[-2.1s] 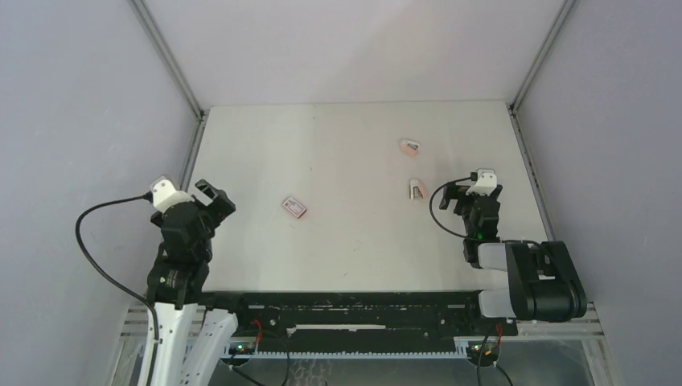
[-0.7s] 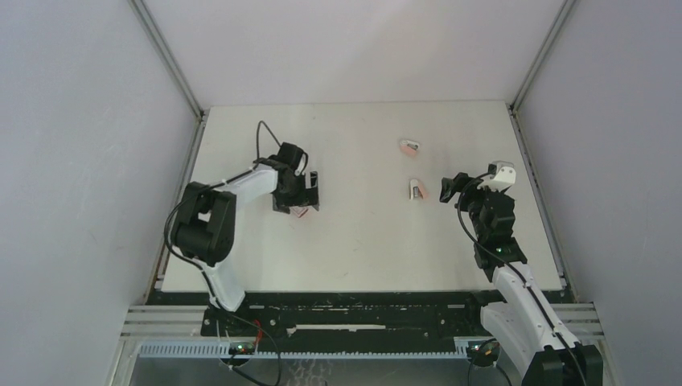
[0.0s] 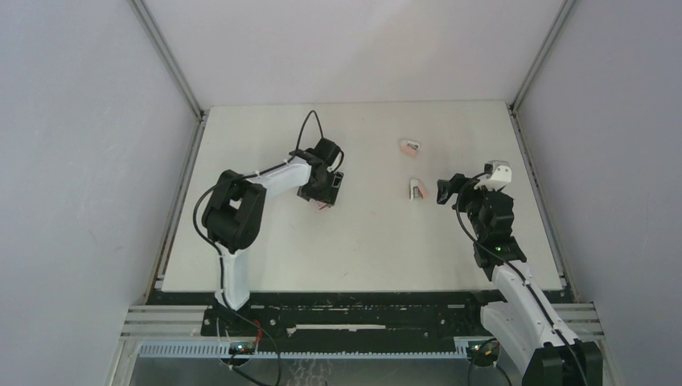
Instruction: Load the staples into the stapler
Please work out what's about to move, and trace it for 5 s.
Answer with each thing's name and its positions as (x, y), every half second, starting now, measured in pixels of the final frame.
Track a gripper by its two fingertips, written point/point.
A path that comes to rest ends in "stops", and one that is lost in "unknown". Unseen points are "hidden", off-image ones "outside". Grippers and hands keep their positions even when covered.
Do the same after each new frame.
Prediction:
red and white staple box: (322, 199) (326, 198) (331, 199) (334, 208) (344, 238) (351, 250) stops
robot's left gripper: (310, 200)/(329, 205) (318, 196)/(340, 201) (329, 196)/(347, 203) (329, 202)/(339, 206) (344, 232)/(352, 241) (351, 241)/(361, 258) (337, 240)/(354, 244) (344, 261)/(351, 259) (339, 261)/(345, 258) stops
robot's right gripper: (440, 180)/(468, 184) (439, 181)/(466, 184) (437, 182)/(465, 184) (436, 182)/(463, 185) (411, 206)/(429, 208) (393, 236)/(402, 238) (382, 246)/(387, 246) (368, 240)/(371, 240) (363, 242)/(365, 242) stops

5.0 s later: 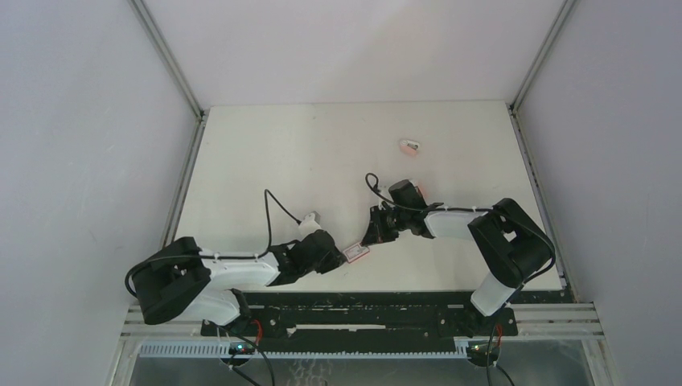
robot's left gripper: (342, 259)/(345, 257) (344, 257)/(344, 257) (344, 257)/(344, 257) (336, 253)/(336, 253) (335, 253)/(339, 252) (337, 252)/(345, 249) (342, 249)/(347, 247) (345, 247)/(349, 245) (346, 246)/(348, 245) stops
robot's right gripper: (361, 244)/(362, 244) (362, 244)/(363, 244) (361, 243)/(361, 243) (367, 239)/(368, 239) (370, 236)/(371, 236) (375, 228)/(382, 226) (374, 236)/(378, 236) (370, 240)/(376, 239) stops

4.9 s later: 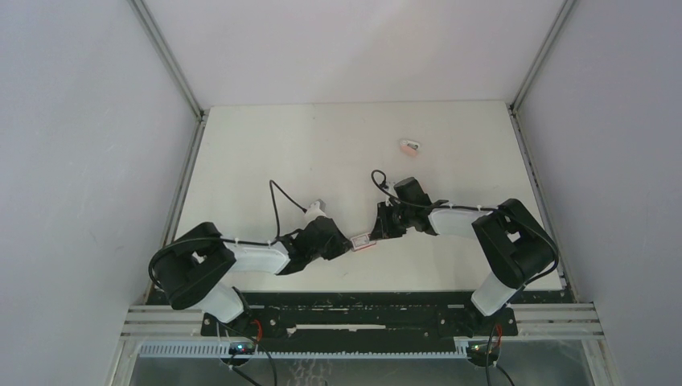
red and white staple box: (362, 241) (362, 241) (362, 241) (362, 241) (361, 241) (360, 242) (357, 243) (358, 251) (359, 265) stops
robot's left gripper: (350, 245)/(352, 244) (352, 244)/(352, 244) (351, 244)/(351, 244) (351, 244)/(351, 244) (351, 244)/(351, 244) (350, 245)/(350, 245) (346, 245)/(346, 245) (344, 248)/(344, 248) (349, 258)/(349, 258) stops
robot's right gripper: (370, 238)/(372, 238) (369, 238)/(372, 237) (369, 232)/(373, 232) (370, 233)/(373, 233) (371, 235)/(373, 235) (371, 236)/(372, 236) (379, 234)/(379, 234) (360, 236)/(375, 223) (357, 265)/(369, 246) (353, 273)/(363, 254) (351, 271)/(360, 255)

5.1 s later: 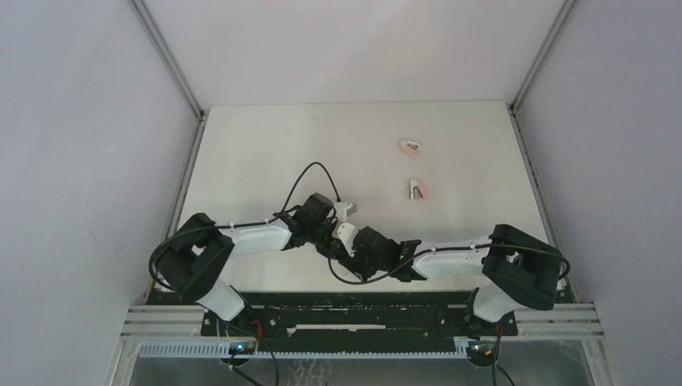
robot's left gripper: (347, 258)/(347, 258) (341, 252)/(341, 252) (334, 248)/(334, 248) (329, 245)/(329, 245) (325, 245)/(325, 245) (319, 241)/(329, 246) (280, 192)/(307, 195) (223, 188)/(254, 183) stops
robot's right gripper: (351, 270)/(359, 256) (351, 265)/(356, 257) (351, 265)/(356, 257) (351, 265)/(357, 256) (351, 265)/(357, 257) (349, 270)/(360, 253) (366, 221)/(388, 207) (418, 187)/(437, 188) (424, 198)/(438, 198) (423, 198)/(435, 197) (417, 198)/(423, 197)

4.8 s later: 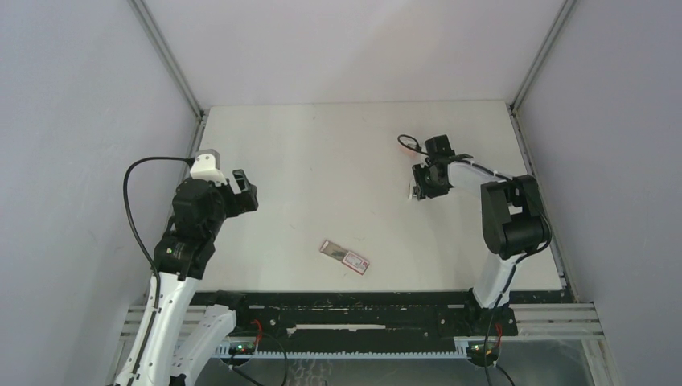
pink and white mini stapler: (416, 191) (408, 192) (383, 195) (378, 202) (377, 211) (378, 212) (377, 216) (376, 219) (378, 223) (370, 226) (368, 207)
robot's left gripper: (224, 192)/(254, 187) (225, 192)/(254, 187) (315, 208)/(336, 211) (352, 208)/(372, 214) (364, 211)/(371, 214) (372, 215)/(375, 216) (371, 218)/(373, 218) (369, 220)/(371, 221) (368, 228)/(370, 229) (361, 236)/(362, 236) (355, 218)/(356, 218)
robot's right gripper: (419, 198)/(429, 196) (411, 199)/(415, 198) (386, 203)/(390, 202) (377, 217)/(381, 216) (379, 220)/(383, 219) (382, 220)/(387, 219) (384, 223)/(388, 222) (384, 224)/(389, 223) (390, 225)/(400, 223) (391, 219)/(407, 216) (376, 203)/(394, 210)

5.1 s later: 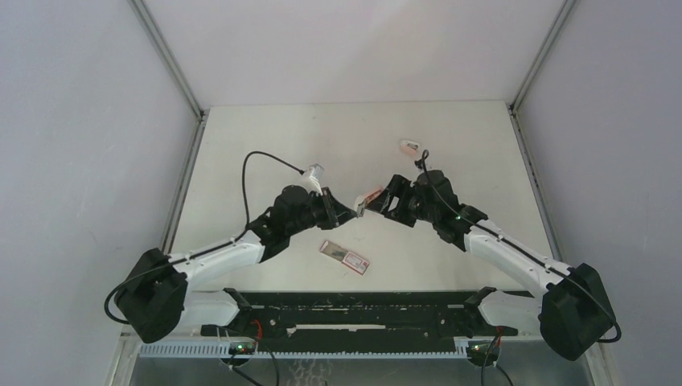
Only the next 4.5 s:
robot's left gripper: (354, 213)/(355, 213) (353, 212)/(354, 212) (353, 213)/(354, 212) (318, 205)/(338, 205) (244, 189)/(271, 185) (224, 195)/(254, 189) (224, 195)/(254, 189) (224, 195)/(254, 189) (214, 197)/(245, 189) (216, 197)/(246, 190)
robot's right gripper: (368, 206)/(385, 214) (356, 203)/(370, 211) (356, 199)/(361, 202) (359, 190)/(365, 191) (357, 207)/(363, 205) (353, 206)/(359, 203) (352, 205)/(360, 201) (349, 209)/(366, 199) (378, 162)/(397, 156) (409, 163)/(424, 158)

